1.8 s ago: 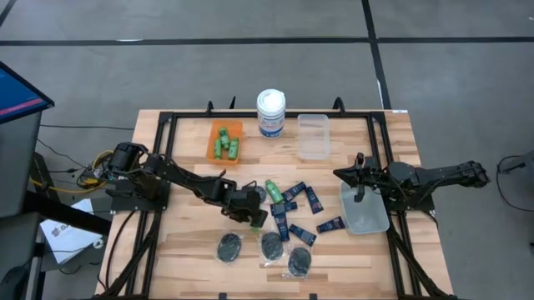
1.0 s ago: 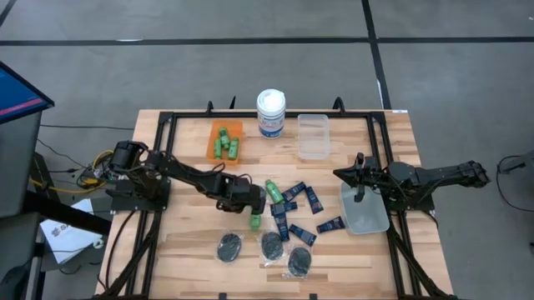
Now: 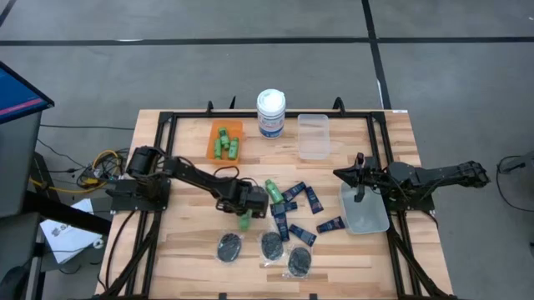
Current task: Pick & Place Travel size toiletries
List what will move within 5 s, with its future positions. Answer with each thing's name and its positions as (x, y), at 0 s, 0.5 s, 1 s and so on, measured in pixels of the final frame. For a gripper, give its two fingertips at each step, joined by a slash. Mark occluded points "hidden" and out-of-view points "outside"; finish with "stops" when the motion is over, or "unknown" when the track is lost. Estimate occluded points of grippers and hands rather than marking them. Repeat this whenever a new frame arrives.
small green bottle: (245, 219) (243, 220) (241, 220) (241, 215) (237, 175) (229, 138) (226, 135) (227, 139) (228, 139) (232, 138) (234, 136)
robot's left gripper: (239, 211)/(254, 213) (236, 211)/(248, 213) (237, 211)/(247, 213) (238, 210)/(247, 212) (239, 170)/(248, 170) (218, 115)/(227, 115) (225, 123)/(234, 126) (228, 130)/(236, 132) (228, 130)/(241, 135) (265, 136)/(269, 151) (284, 172)/(282, 187)

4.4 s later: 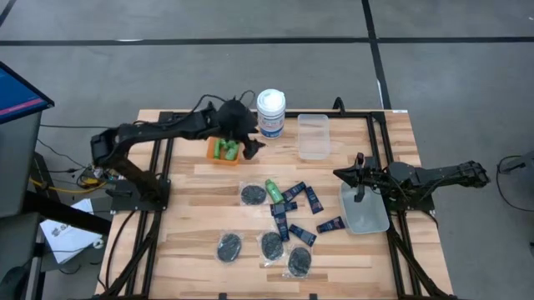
small green bottle: (274, 192) (274, 192) (273, 193) (272, 195) (269, 195) (268, 193) (272, 176) (244, 130) (222, 133) (225, 148) (226, 149)
wrapped black oval soap: (254, 195) (254, 195) (253, 195) (252, 196) (248, 198) (244, 200) stops
robot's left gripper: (258, 133)/(264, 145) (282, 165)/(281, 181) (284, 184)/(280, 198) (283, 189)/(277, 202) (274, 189)/(269, 202) (272, 190)/(270, 199) (277, 176)/(277, 185) (245, 125)/(252, 133) (222, 130)/(230, 133) (226, 138)/(233, 140) (227, 142)/(235, 144)

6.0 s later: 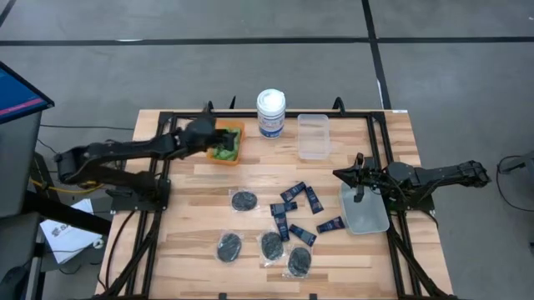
robot's left gripper: (226, 130)/(237, 133) (210, 119)/(214, 123) (218, 157)/(216, 162) (231, 205)/(231, 210) (215, 212)/(217, 214) (218, 184)/(225, 190) (223, 180)/(234, 188) (223, 180)/(233, 186) (222, 180)/(232, 186) (228, 186)/(237, 193) (231, 193)/(235, 196)

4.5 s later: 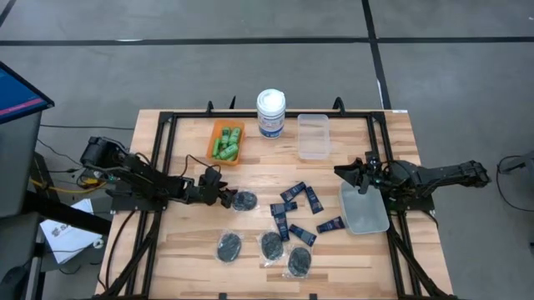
wrapped black oval soap: (244, 201) (245, 202) (246, 202) (248, 190) (249, 181) (250, 177) (251, 176) (251, 175) (251, 175) (255, 169) (259, 162)
robot's left gripper: (228, 186)/(237, 193) (231, 193)/(235, 196) (235, 199)/(235, 199) (238, 186)/(238, 186) (237, 179)/(237, 179) (238, 175)/(238, 175) stops
robot's right gripper: (335, 170)/(334, 168) (335, 170)/(334, 168) (335, 170)/(334, 167) (335, 164)/(335, 161) (310, 163)/(314, 156) (271, 170)/(276, 163) (253, 179)/(256, 172) (258, 168)/(260, 161) (256, 175)/(258, 166) (255, 177)/(256, 169) (255, 175)/(255, 174)

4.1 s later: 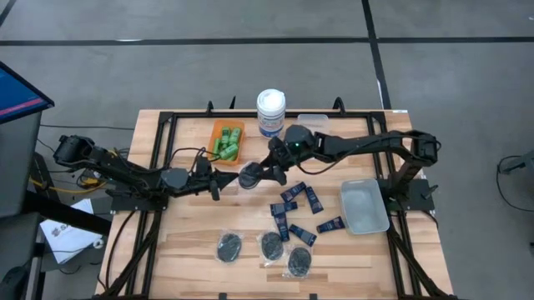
wrapped black oval soap: (251, 175) (256, 168) (260, 161) (264, 153) (314, 127) (318, 138) (317, 140) (313, 138) (311, 140) stops
robot's left gripper: (238, 174)/(238, 174) (238, 174)/(238, 174) (238, 174)/(238, 174) (238, 174)/(240, 178) (238, 174)/(240, 179) (239, 177)/(240, 182) (240, 195)/(238, 202) (228, 224)/(227, 232) (218, 231)/(219, 239) (219, 223)/(224, 234) (219, 226)/(224, 236)
robot's right gripper: (256, 177)/(256, 168) (255, 177)/(255, 171) (255, 174)/(255, 173) (270, 152)/(270, 151) (316, 127)/(317, 127) (316, 139)/(317, 138) (313, 140)/(320, 131) (312, 127)/(320, 117) (308, 132)/(317, 122) (308, 133)/(316, 122) (306, 138)/(313, 127)

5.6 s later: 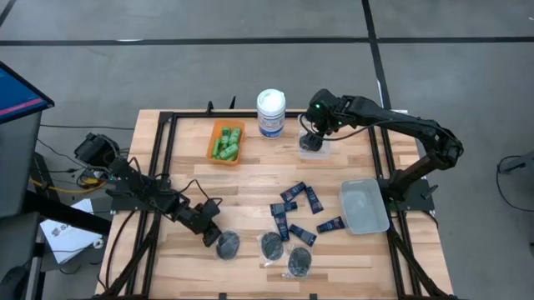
wrapped black oval soap: (227, 245) (238, 230) (244, 206) (243, 199) (242, 202) (243, 202) (247, 199) (272, 159) (304, 131) (311, 137) (312, 139)
robot's left gripper: (219, 231)/(221, 234) (227, 230)/(227, 230) (236, 195)/(236, 195) (237, 198)/(237, 198) (237, 198)/(237, 198) (237, 198)/(237, 198) (237, 197)/(237, 198) (237, 195)/(237, 200) stops
robot's right gripper: (306, 139)/(314, 128) (297, 149)/(302, 138) (271, 169)/(273, 156) (255, 187)/(252, 171) (246, 197)/(243, 183) (246, 197)/(243, 186) (248, 194)/(248, 194) (273, 161)/(273, 161) (319, 114)/(319, 114) (319, 121)/(319, 121) (315, 126)/(319, 120)

